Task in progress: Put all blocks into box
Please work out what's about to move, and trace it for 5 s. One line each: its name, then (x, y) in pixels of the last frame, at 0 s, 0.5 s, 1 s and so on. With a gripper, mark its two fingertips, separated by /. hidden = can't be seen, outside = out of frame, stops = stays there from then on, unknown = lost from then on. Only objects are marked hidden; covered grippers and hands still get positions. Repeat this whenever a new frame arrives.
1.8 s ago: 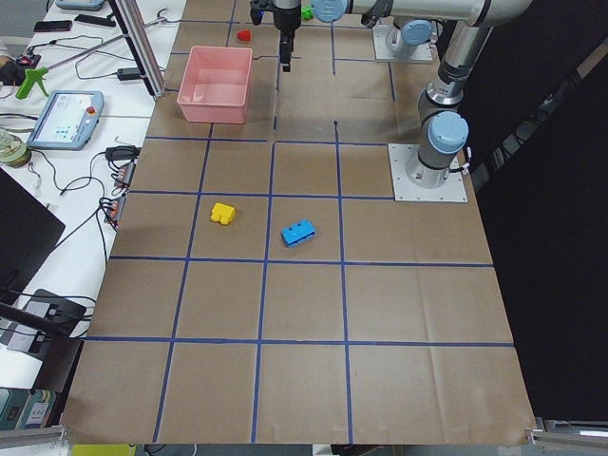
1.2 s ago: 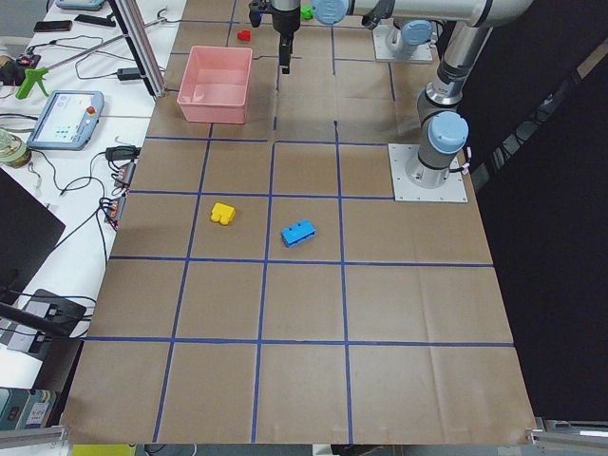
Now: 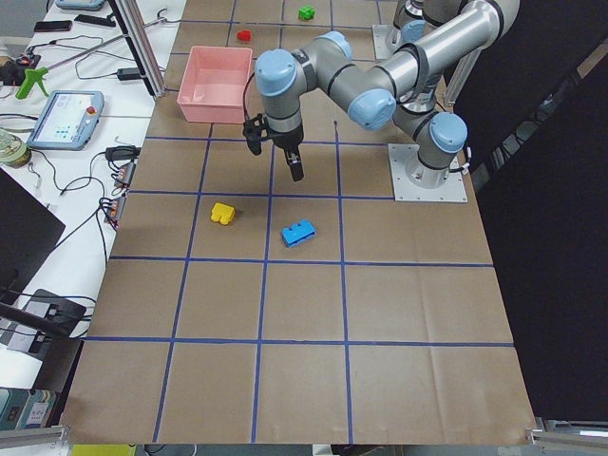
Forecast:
blue block: (298, 233) (298, 233) (298, 233) (298, 233) (299, 233) (301, 235) (295, 221) (270, 174) (237, 114) (223, 110) (208, 106)
right gripper: (298, 180)/(295, 169) (313, 219)/(304, 209) (311, 227)/(302, 217) (310, 236)/(299, 225) (308, 242)/(298, 231) (306, 241)/(298, 232) (299, 225)/(293, 217) (272, 176)/(269, 168) (237, 114)/(237, 107) (227, 101)/(229, 93) (216, 88)/(220, 80)

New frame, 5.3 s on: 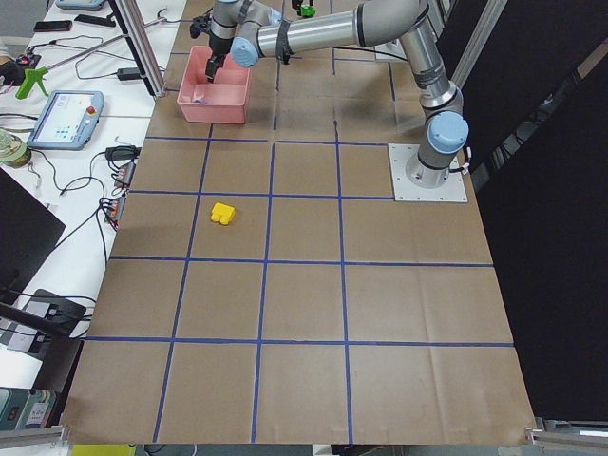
yellow block: (223, 214) (223, 214) (223, 214) (223, 214) (223, 214) (224, 214) (223, 212) (218, 187) (213, 128) (219, 119) (225, 110)
green block: (306, 13) (308, 13) (309, 12) hidden hidden hidden (260, 16) (243, 38) hidden hidden hidden
right gripper: (209, 80)/(215, 70) (218, 130)/(220, 120) (223, 170)/(224, 160) (220, 192)/(224, 179) (216, 213)/(224, 198) (214, 226)/(224, 211) (212, 221)/(222, 209) (207, 194)/(217, 183) (202, 133)/(212, 123) (209, 117)/(217, 107) (216, 101)/(223, 91)
left gripper: (299, 14)/(312, 7) (302, 13)/(313, 6) (303, 12)/(313, 5) outside outside outside (253, 19)/(262, 10) (233, 42)/(242, 34) (226, 47)/(234, 40) outside outside

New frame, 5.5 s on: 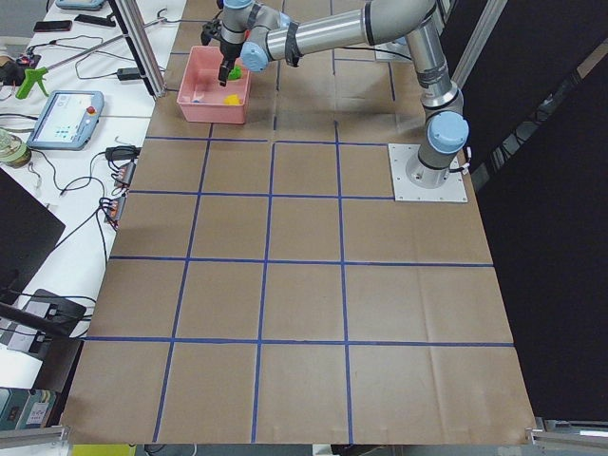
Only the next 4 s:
red block: hidden hidden (243, 33) (238, 28) (233, 23) (230, 46) (227, 72) (226, 78) (224, 84)
right gripper: (222, 85)/(228, 74) (249, 74)/(250, 65) (270, 67)/(268, 58) (279, 65)/(278, 57) (289, 63)/(287, 56) stops
left gripper: outside outside (240, 36)/(245, 30) (235, 30)/(240, 25) (230, 24)/(235, 19) (225, 41)/(230, 35) (222, 61)/(226, 53) outside outside

